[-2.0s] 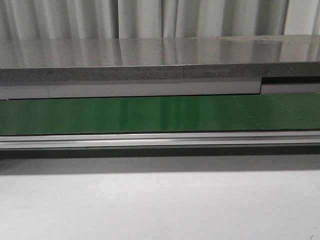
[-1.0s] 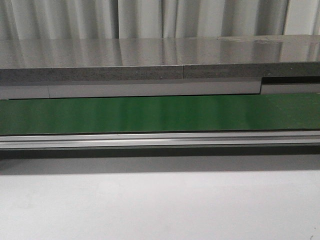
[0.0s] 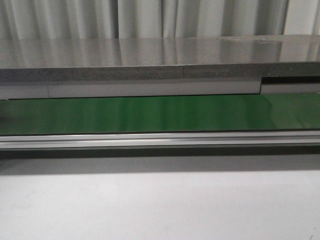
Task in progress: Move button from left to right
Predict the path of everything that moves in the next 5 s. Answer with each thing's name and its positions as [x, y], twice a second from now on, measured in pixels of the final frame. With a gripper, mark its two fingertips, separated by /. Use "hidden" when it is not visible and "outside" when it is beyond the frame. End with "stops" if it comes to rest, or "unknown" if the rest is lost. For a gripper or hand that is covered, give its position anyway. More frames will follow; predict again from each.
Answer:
black push button with yellow cap: hidden [1, 108] [8, 111] [26, 112] [49, 112] [74, 111] [97, 111] [120, 110] [142, 110] [165, 109] [188, 109]

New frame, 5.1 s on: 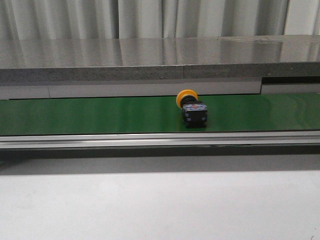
black push button with yellow cap: [193, 109] [214, 108] [238, 108] hidden hidden hidden hidden hidden hidden hidden hidden
robot's right gripper: outside [304, 68]/outside [246, 79]/[279, 82] [240, 109]/[271, 110] [246, 105]/[266, 106] [315, 52]/outside outside outside outside outside outside

